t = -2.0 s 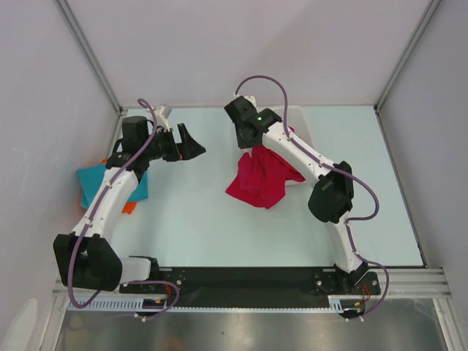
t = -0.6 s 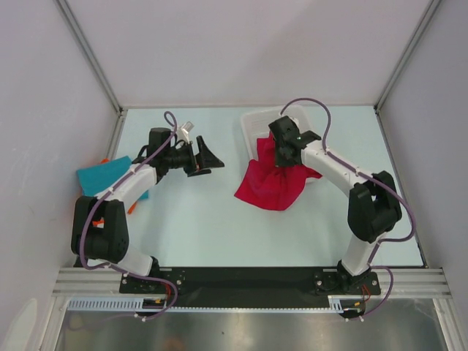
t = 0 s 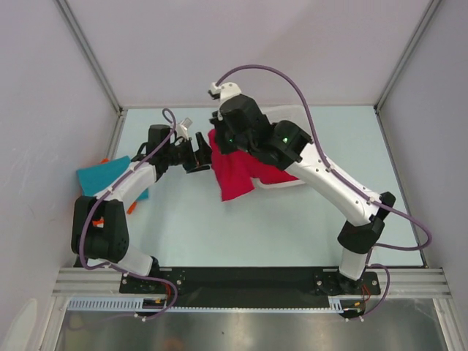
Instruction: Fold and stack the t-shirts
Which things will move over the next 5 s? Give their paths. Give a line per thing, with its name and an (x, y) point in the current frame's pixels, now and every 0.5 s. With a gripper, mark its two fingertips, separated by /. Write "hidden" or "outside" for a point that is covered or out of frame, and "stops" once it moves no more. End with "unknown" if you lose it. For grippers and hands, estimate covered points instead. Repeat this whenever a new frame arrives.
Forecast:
red t-shirt: (246, 165) (238, 178) (228, 186) (214, 199) (222, 191) stops
robot's left gripper: (210, 166)/(223, 160) (203, 164)/(217, 157) (191, 160)/(205, 153) stops
robot's right gripper: (217, 138)/(217, 138) (222, 152)/(222, 152) (183, 167)/(183, 167) (200, 170)/(200, 170) (241, 149)/(245, 148) (245, 141)/(257, 138) (259, 161)/(269, 159) (253, 158)/(262, 157) (247, 166)/(255, 164) (241, 161)/(250, 158) (239, 160)/(248, 157)

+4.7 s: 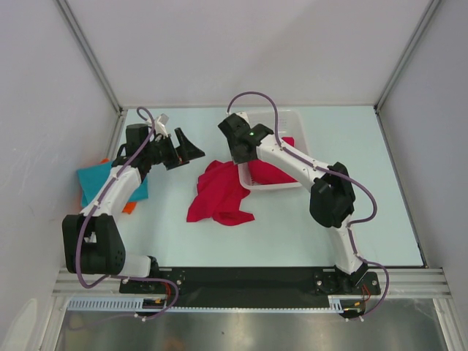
white plastic basket: (273, 149) (297, 144) (321, 140) (336, 141) (343, 148) (344, 153) (333, 152) (336, 152) (352, 153) (380, 155) (387, 156)
red t-shirt: (273, 162) (296, 157) (318, 152) (333, 153) (340, 161) (342, 166) (333, 165) (335, 165) (349, 166) (374, 168) (382, 168)
robot's right gripper: (240, 160)/(249, 158) (239, 160)/(247, 158) (268, 149)/(270, 149) (322, 146)/(324, 146) (332, 150)/(333, 151) (296, 144)/(303, 146) (289, 143)/(296, 144) (272, 154)/(278, 155) (301, 167)/(307, 169) (329, 164)/(334, 168) (311, 167)/(316, 169)

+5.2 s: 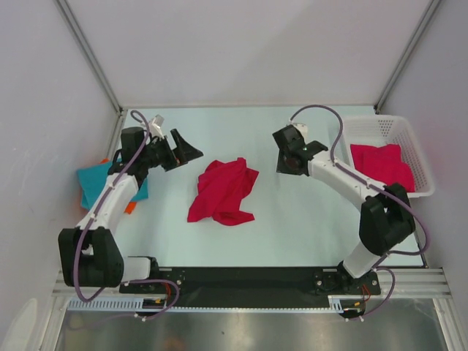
red t-shirt: (222, 191) (222, 191) (222, 191) (222, 191) (222, 191) (225, 186) (223, 182) (221, 181) (231, 170) (247, 152) (248, 160)
robot's left gripper: (187, 160)/(202, 153) (185, 173)/(200, 166) (205, 192)/(221, 186) (203, 186)/(226, 185) (200, 190)/(222, 193) (213, 170)/(213, 170) (205, 158)/(205, 158) (198, 157)/(198, 157) (174, 147)/(174, 147) (150, 133)/(150, 133) (170, 133)/(170, 133)
robot's right gripper: (284, 168)/(291, 169) (272, 185)/(280, 185) (253, 198)/(261, 197) (253, 197)/(260, 196) (259, 190)/(266, 189) (263, 185)/(271, 184) (249, 169)/(257, 169) (253, 174)/(253, 174) (287, 141)/(287, 141) (343, 109)/(343, 109) (324, 118)/(324, 118)

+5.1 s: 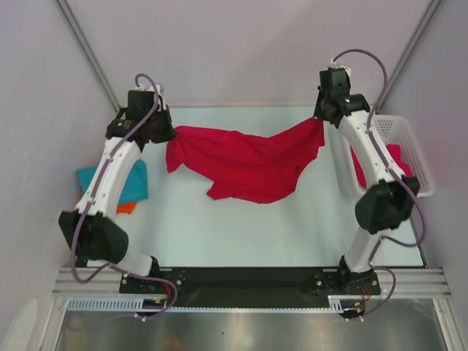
robot's left gripper: (176, 135)/(176, 135) (183, 138)/(183, 138) (184, 145)/(184, 145) (184, 148)/(184, 148) (183, 148)/(183, 148) (181, 147)/(181, 147) (168, 151)/(189, 144) (172, 178)/(193, 171) (177, 186)/(200, 183) (168, 190)/(192, 187) (183, 190)/(183, 190)
robot's right gripper: (322, 115)/(322, 115) (305, 123)/(314, 124) (251, 183)/(261, 182) (220, 191)/(229, 188) (215, 198)/(224, 195) (213, 200)/(219, 198) (225, 194)/(225, 194) (230, 170)/(230, 170) (240, 160)/(240, 160) (254, 151)/(254, 151) (267, 145)/(267, 145)

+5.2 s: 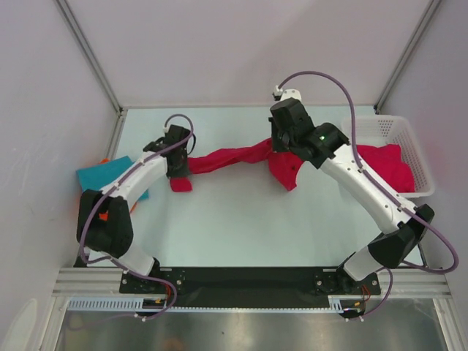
red t-shirt: (246, 159) (231, 149) (232, 161) (233, 132) (200, 137) (166, 143) (184, 137) (207, 136) (194, 160) stops
robot's left gripper: (181, 176)/(181, 176) (144, 123)/(144, 123) (134, 119)/(134, 119) (166, 86)/(166, 86) (123, 83)/(123, 83) (144, 113)/(144, 113) (206, 92)/(206, 92) (172, 65)/(172, 65) (176, 97)/(176, 97) (174, 110)/(174, 110) (171, 111)/(171, 111)
robot's right gripper: (277, 140)/(277, 140) (328, 107)/(328, 107) (327, 100)/(327, 100) (325, 70)/(325, 70) (392, 62)/(392, 62) (295, 123)/(296, 123) (257, 143)/(260, 143) (248, 154)/(251, 153) (234, 184)/(239, 183) (220, 200)/(225, 198) (214, 194)/(220, 192)

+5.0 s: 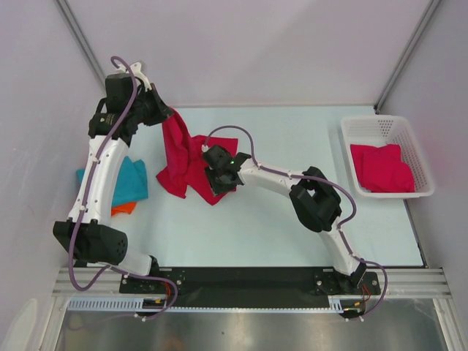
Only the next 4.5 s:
red t-shirt: (194, 162) (194, 162) (194, 162) (194, 162) (207, 147) (222, 142) (233, 151) (254, 109) (263, 125) (265, 153)
robot's left gripper: (171, 111)/(171, 111) (169, 114)/(169, 114) (166, 115)/(166, 115) (165, 116)/(165, 116) (151, 113)/(151, 113) (136, 108)/(136, 108) (149, 88)/(149, 88) (171, 69)/(171, 69) (170, 96)/(170, 96) (180, 158)/(180, 158)
robot's right gripper: (215, 195)/(221, 193) (217, 199)/(223, 196) (217, 201)/(224, 198) (217, 198)/(217, 198) (266, 146)/(266, 146) (354, 96)/(354, 96) (349, 82)/(349, 82) (349, 65)/(349, 65) (373, 98)/(373, 98) (344, 174)/(344, 174)

